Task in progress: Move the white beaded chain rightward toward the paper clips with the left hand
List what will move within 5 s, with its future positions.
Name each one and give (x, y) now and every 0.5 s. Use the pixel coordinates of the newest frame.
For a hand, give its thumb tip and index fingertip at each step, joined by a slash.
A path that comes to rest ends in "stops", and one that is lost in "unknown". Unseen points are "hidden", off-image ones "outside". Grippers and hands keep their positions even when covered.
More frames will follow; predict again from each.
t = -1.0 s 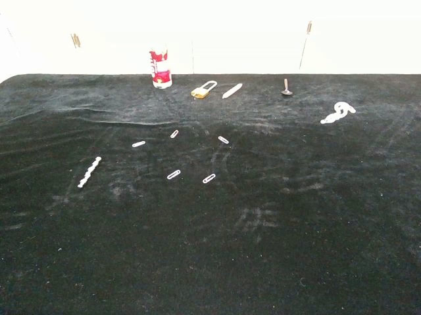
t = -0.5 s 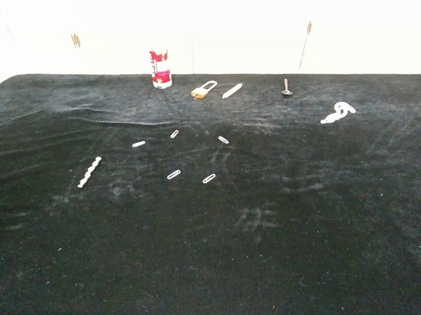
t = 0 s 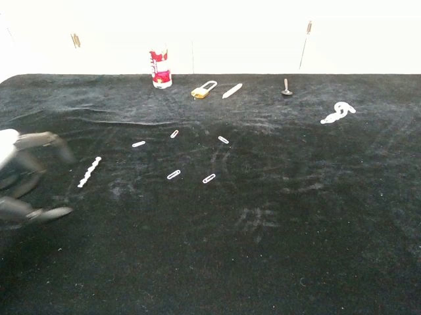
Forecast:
white beaded chain: (89, 172) (89, 172) (89, 172) (89, 172) (89, 172) (83, 167) (82, 167) (82, 167) (82, 167) (82, 167) (79, 166)
white robot hand with black fingers: (71, 210)/(74, 162) (110, 190)/(110, 147) (122, 187)/(121, 143) (112, 187)/(110, 140) (93, 185)/(89, 136) (74, 177)/(70, 128) (80, 173)/(78, 126) (87, 179)/(84, 149) (79, 174)/(76, 160) (80, 176)/(76, 165) (77, 174)/(69, 169)

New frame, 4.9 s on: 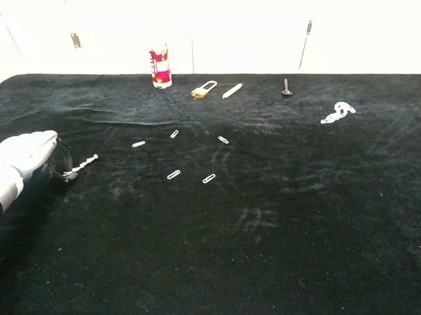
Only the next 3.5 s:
white beaded chain: (80, 166) (75, 163) (98, 144) (121, 141) (126, 146) (120, 133) (78, 130) (82, 160)
white paper clip: (139, 144) (139, 144) (139, 144) (139, 144) (138, 143) (134, 131) (96, 127) (97, 159)
white robot hand with black fingers: (78, 175)/(70, 169) (72, 172)/(64, 167) (96, 152)/(89, 148) (119, 149)/(112, 143) (122, 154)/(116, 149) (118, 141)/(111, 136) (76, 138)/(69, 133) (69, 151)/(72, 95)

